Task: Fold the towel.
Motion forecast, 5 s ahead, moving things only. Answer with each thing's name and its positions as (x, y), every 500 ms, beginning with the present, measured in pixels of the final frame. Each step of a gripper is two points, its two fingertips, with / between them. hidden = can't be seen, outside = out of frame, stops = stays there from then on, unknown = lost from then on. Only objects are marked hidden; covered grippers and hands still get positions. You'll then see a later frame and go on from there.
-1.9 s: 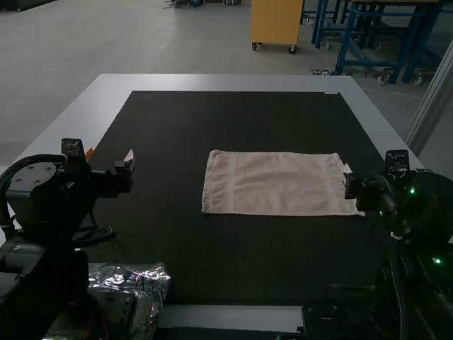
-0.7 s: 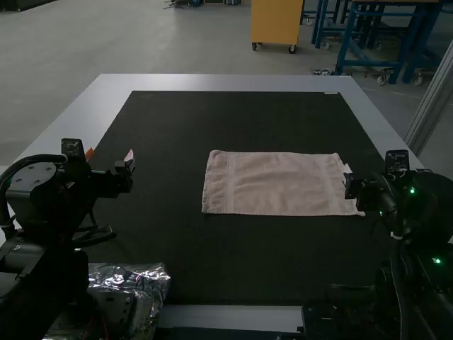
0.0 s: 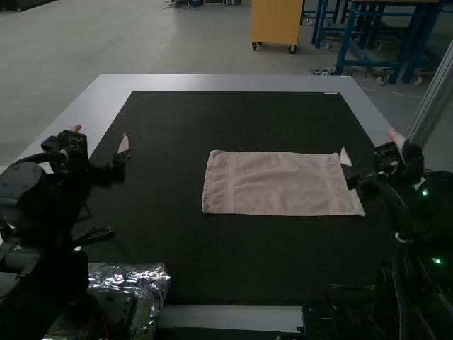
left gripper: (80, 125)/(125, 134) (97, 98)/(132, 101) (157, 117)/(180, 136) (187, 142)/(206, 152) (195, 153)/(213, 154) (202, 161)/(217, 156) (206, 163)/(218, 158) (207, 164)/(217, 161) (206, 163)/(208, 162) (206, 163)/(208, 161) (202, 162)/(205, 160)
right gripper: (343, 148)/(390, 130) (365, 112)/(400, 105) (353, 135)/(377, 132) (344, 154)/(362, 153) (336, 158)/(352, 161) (332, 159)/(346, 164) (328, 159)/(343, 165) (329, 161)/(340, 166) (337, 162)/(339, 164) (338, 159)/(340, 162) (347, 159)/(349, 162)

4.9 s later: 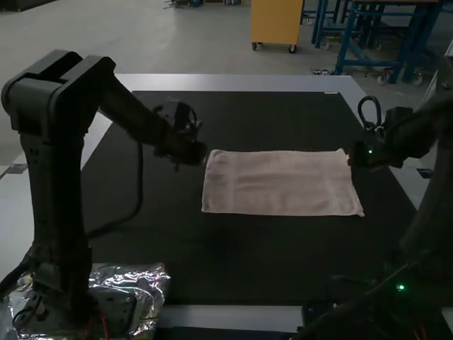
left gripper: (202, 162)/(205, 160) (202, 163)/(205, 161) (202, 164)/(206, 162) (202, 165)/(206, 163) (205, 158)/(219, 153) (207, 153)/(224, 149) (216, 166)/(229, 159) (216, 161)/(220, 157) (214, 158)/(218, 154) (211, 157)/(215, 154) (206, 165)/(210, 162)
right gripper: (347, 159)/(349, 161) (346, 161)/(348, 164) (344, 163)/(347, 166) (343, 166)/(345, 169) (343, 167)/(345, 170) (342, 168)/(344, 171) (342, 169)/(344, 172) (342, 169)/(344, 172) (341, 162)/(343, 165) (341, 158)/(343, 161) (342, 165)/(344, 168)

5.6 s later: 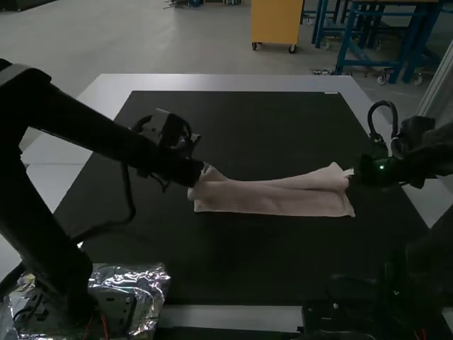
pink towel: (273, 194) (272, 199) (271, 203) (271, 203) (271, 203) (277, 202) (290, 191) (271, 192) (256, 196) (248, 200) (244, 202)
left gripper: (200, 175)/(204, 172) (198, 181)/(211, 179) (194, 179)/(215, 179) (181, 164)/(206, 164) (180, 164)/(205, 164) (174, 161)/(200, 161) (174, 161)/(199, 160) (172, 159)/(196, 159) (170, 157)/(194, 157) (168, 154)/(191, 154) (165, 151)/(188, 151)
right gripper: (343, 173)/(345, 176) (341, 174)/(349, 182) (340, 177)/(351, 189) (332, 187)/(346, 199) (328, 193)/(343, 203) (340, 198)/(343, 202) (352, 169)/(355, 173) (298, 164)/(301, 168) (258, 175)/(260, 178) (239, 179)/(246, 186) (230, 172)/(245, 184)

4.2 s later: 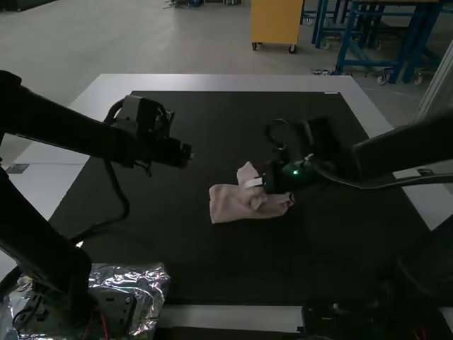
pink towel: (251, 198) (247, 201) (243, 203) stops
left gripper: (169, 156)/(193, 155) (166, 153)/(190, 153) (164, 151)/(187, 151) (164, 149)/(187, 149) (164, 148)/(187, 147) (163, 146)/(186, 146) (154, 125)/(179, 127) (107, 86)/(141, 88) (41, 54)/(87, 53) (10, 68)/(60, 70) (60, 100)/(113, 109)
right gripper: (245, 183)/(247, 187) (235, 176)/(245, 185) (228, 173)/(244, 186) (230, 183)/(241, 192) (231, 193)/(238, 199) (230, 182)/(241, 191) (258, 120)/(277, 130) (318, 65)/(348, 73) (378, 38)/(422, 45) (398, 61)/(445, 71) (377, 108)/(426, 113)

